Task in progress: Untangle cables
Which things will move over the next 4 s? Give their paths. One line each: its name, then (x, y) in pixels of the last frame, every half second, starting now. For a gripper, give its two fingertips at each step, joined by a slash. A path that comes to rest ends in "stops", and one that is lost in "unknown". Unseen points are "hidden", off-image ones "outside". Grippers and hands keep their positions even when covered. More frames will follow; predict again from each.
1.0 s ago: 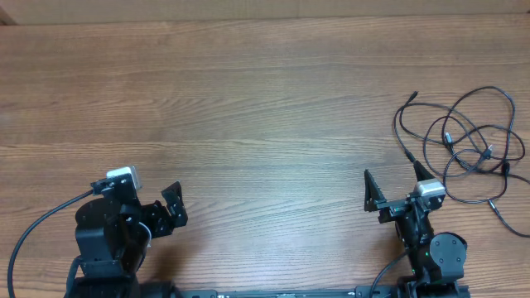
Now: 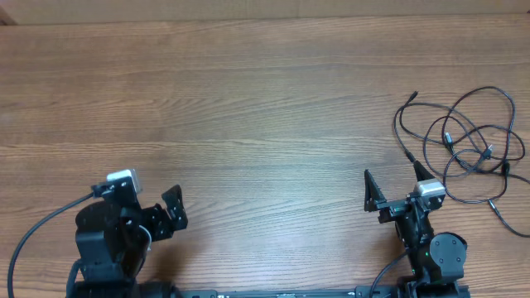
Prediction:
robot's left gripper: (134, 198)/(178, 187) (153, 171)/(196, 175) (162, 170)/(206, 182) (162, 170)/(206, 182) (134, 176)/(180, 173) (130, 177)/(176, 172) stops

